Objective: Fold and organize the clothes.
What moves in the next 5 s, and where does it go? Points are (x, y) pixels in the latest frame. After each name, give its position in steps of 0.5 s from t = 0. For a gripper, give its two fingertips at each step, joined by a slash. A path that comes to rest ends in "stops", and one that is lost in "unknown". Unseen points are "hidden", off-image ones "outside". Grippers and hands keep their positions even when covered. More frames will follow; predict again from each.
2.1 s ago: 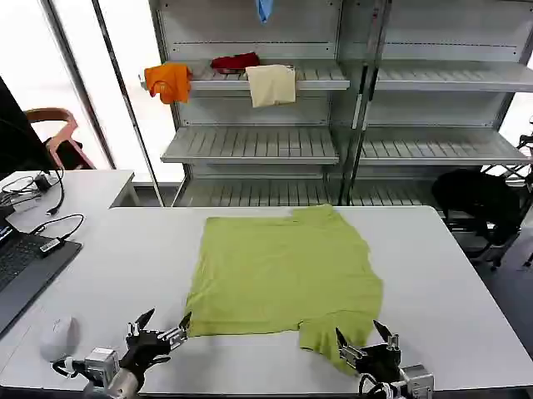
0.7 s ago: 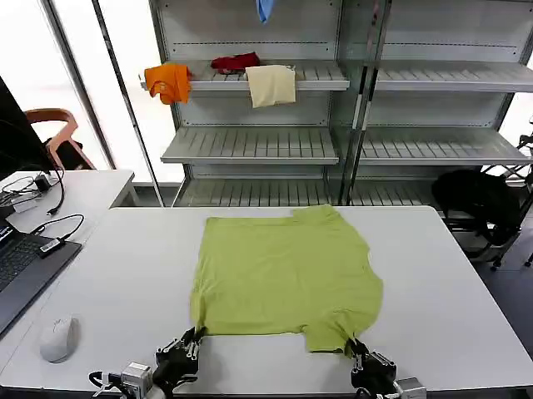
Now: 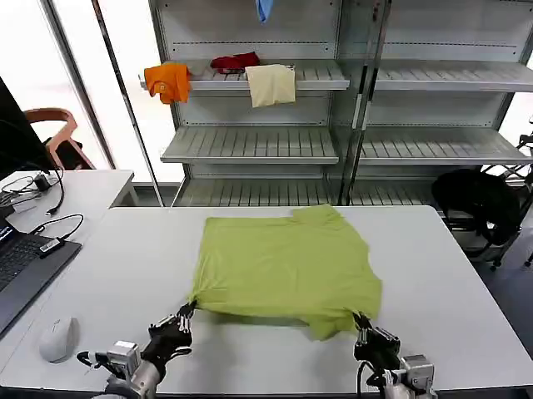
green T-shirt: (286, 269) (284, 258) (283, 254) (283, 254) (283, 254) (283, 254) (285, 254) (286, 255) (284, 262) (273, 276) (265, 292)
robot's left gripper: (193, 299)/(193, 299) (197, 278)/(197, 278) (190, 267)/(211, 269) (176, 256)/(205, 259) (174, 260)/(203, 263) (181, 268)/(209, 272) (199, 277)/(199, 278) (202, 283)/(202, 283) (197, 284)/(197, 284) (169, 298)/(169, 298) (150, 318)/(151, 318)
robot's right gripper: (353, 299)/(353, 299) (341, 264)/(341, 264) (323, 256)/(350, 253) (333, 242)/(360, 239) (348, 249)/(376, 247) (353, 270)/(379, 267) (365, 276)/(365, 276) (366, 277)/(366, 277) (369, 280)/(369, 280) (359, 301)/(359, 301) (355, 327)/(355, 327)

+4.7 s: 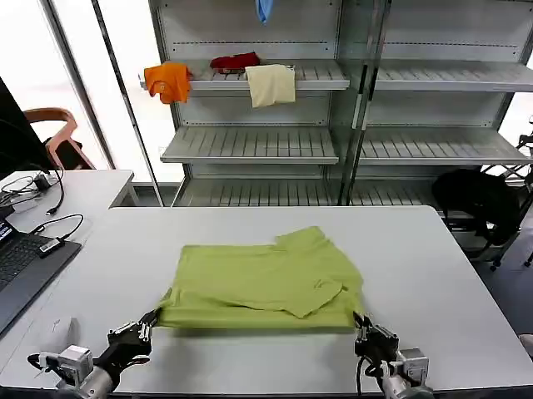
green T-shirt: (266, 284) (263, 298) (261, 306) (261, 306) (261, 306) (261, 306) (261, 306) (259, 304) (258, 302) (256, 303) (256, 312)
robot's left gripper: (158, 307)/(158, 307) (131, 322)/(164, 327) (132, 320)/(165, 325) (139, 285)/(170, 287) (161, 253)/(188, 257) (171, 248)/(196, 254) (170, 254)/(192, 259) (187, 260)/(187, 260) (186, 254)/(186, 254) (179, 252)/(179, 252) (172, 271)/(172, 271)
robot's right gripper: (356, 314)/(356, 314) (338, 334)/(370, 328) (342, 322)/(376, 317) (323, 274)/(353, 268) (312, 240)/(338, 235) (310, 234)/(335, 230) (309, 239)/(323, 236) (314, 243)/(314, 243) (315, 238)/(315, 238) (319, 241)/(319, 241) (322, 265)/(322, 265)

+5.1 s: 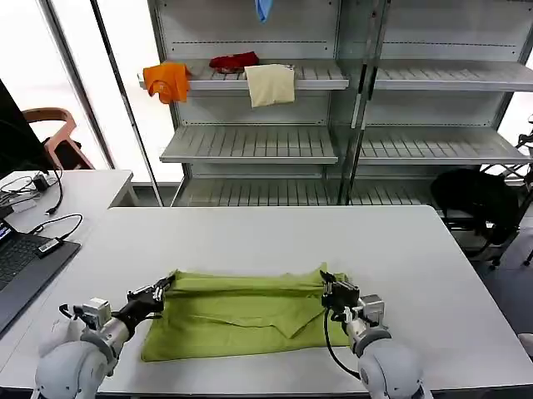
green T-shirt: (256, 314) (256, 318) (256, 320) (256, 321) (256, 321) (256, 321) (249, 318) (239, 314) (195, 309) (171, 307) (195, 306)
robot's left gripper: (172, 274)/(172, 274) (172, 288)/(173, 288) (174, 293)/(174, 294) (156, 293)/(184, 301) (142, 289)/(173, 291) (144, 307)/(174, 303) (166, 310)/(166, 310) (155, 293)/(155, 293) (111, 274)/(111, 274) (74, 266)/(74, 266) (162, 261)/(162, 261)
robot's right gripper: (323, 269)/(323, 269) (328, 274)/(328, 274) (326, 284)/(326, 284) (319, 290)/(347, 281) (328, 245)/(359, 241) (335, 224)/(367, 222) (338, 222)/(370, 221) (339, 226)/(370, 224) (341, 230)/(371, 229) (340, 235)/(370, 234) (345, 239)/(376, 238)

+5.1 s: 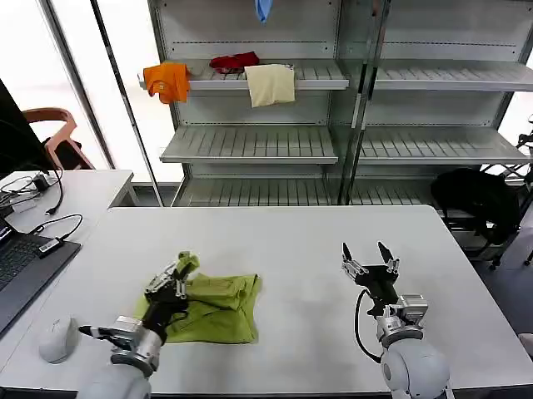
green T-shirt: (200, 306) (206, 308) (208, 308) (208, 308) (208, 308) (208, 308) (208, 308) (209, 308) (211, 308) (213, 307) (197, 302)
robot's left gripper: (178, 261)/(178, 261) (226, 273)/(226, 273) (231, 279)/(260, 284) (239, 283)/(268, 290) (237, 276)/(266, 282) (158, 268)/(188, 268) (141, 282)/(171, 280) (151, 292)/(180, 290) (164, 296)/(185, 295) (178, 297)/(178, 297) (176, 293)/(176, 293)
robot's right gripper: (346, 240)/(377, 239) (346, 241)/(377, 240) (346, 241)/(377, 240) (333, 243)/(363, 239) (329, 249)/(357, 245) stops

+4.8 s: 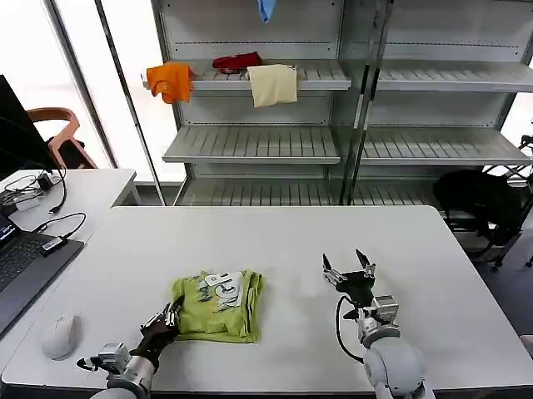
green T-shirt: (215, 307) (169, 296) (124, 285) (130, 280) (170, 281) (206, 282) (217, 287) (218, 288) (219, 287) (225, 286) (243, 284)
robot's left gripper: (179, 296)/(179, 296) (154, 276)/(154, 276) (97, 261)/(97, 261) (65, 239)/(66, 239) (154, 254)/(154, 254) (223, 257)/(249, 273) (240, 255)/(268, 269) (208, 236)/(240, 246) (169, 234)/(202, 239) (155, 235)/(189, 238) (154, 237)/(188, 239)
robot's right gripper: (325, 251)/(353, 247) (326, 251)/(355, 247) (327, 251)/(356, 247) (331, 253)/(360, 249) (342, 260)/(371, 257) (339, 259)/(368, 256) (313, 255)/(342, 252) (269, 269)/(294, 270) (252, 274)/(271, 278) (258, 279)/(258, 279) (280, 263)/(280, 263)

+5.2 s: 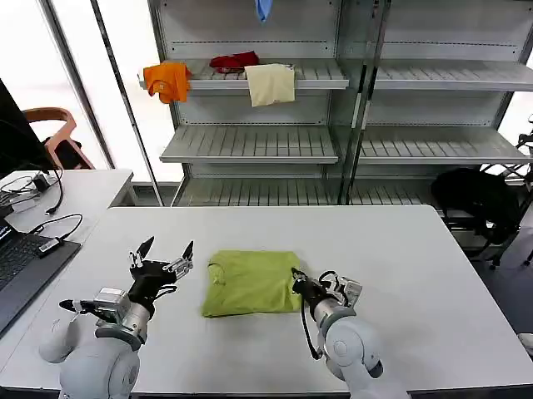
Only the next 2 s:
green T-shirt: (253, 283) (264, 282) stops
robot's left gripper: (156, 236)/(189, 239) (156, 238)/(189, 241) (151, 236)/(184, 239) (141, 239)/(172, 239) (139, 244)/(169, 243)
robot's right gripper: (290, 264)/(290, 264) (294, 264)/(319, 268) (316, 253)/(344, 251) (369, 247)/(398, 241) (382, 245)/(412, 239)

